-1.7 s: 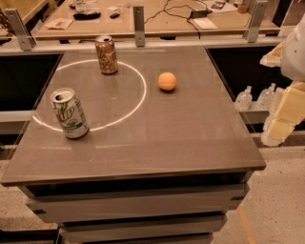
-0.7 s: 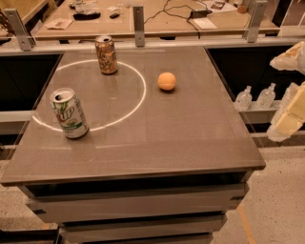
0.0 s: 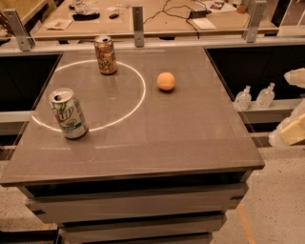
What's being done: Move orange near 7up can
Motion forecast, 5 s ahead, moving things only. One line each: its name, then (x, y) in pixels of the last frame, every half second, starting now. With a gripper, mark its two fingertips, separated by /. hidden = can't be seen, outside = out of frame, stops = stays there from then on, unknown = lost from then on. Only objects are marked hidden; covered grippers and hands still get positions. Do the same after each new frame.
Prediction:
robot gripper: (273, 140)/(286, 76) (255, 142)/(283, 86) (242, 142)/(276, 92) (230, 138)/(266, 93) (217, 131)/(254, 89) (204, 123)/(242, 85) (191, 116)/(226, 79) (178, 108)/(209, 73) (168, 104)/(197, 70) (162, 104)/(191, 68) (162, 99)/(191, 65)

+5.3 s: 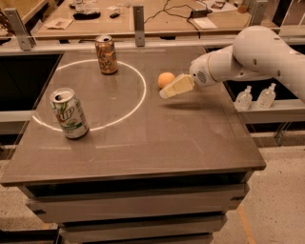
orange: (167, 81) (167, 81) (167, 81) (166, 82) (164, 82) (164, 81) (168, 81) (164, 88) (151, 98) (135, 104) (119, 112)
robot gripper: (163, 94)/(193, 63) (158, 95)/(188, 65) (152, 96)/(183, 67) (150, 90)/(169, 73) (150, 85)/(160, 76) (151, 83)/(160, 75) (155, 83)/(163, 74) (150, 89)/(159, 80) (136, 97)/(146, 88) (119, 104)/(130, 93) (102, 114)/(113, 100)

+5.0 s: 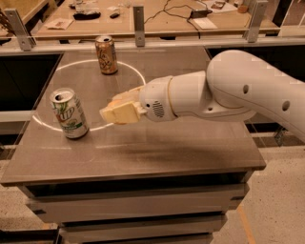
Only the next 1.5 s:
orange: (119, 112) (110, 119) (102, 125) (99, 129)
robot gripper: (102, 114)/(113, 100) (94, 121)/(105, 106) (86, 128)/(97, 112) (82, 131)/(93, 116)

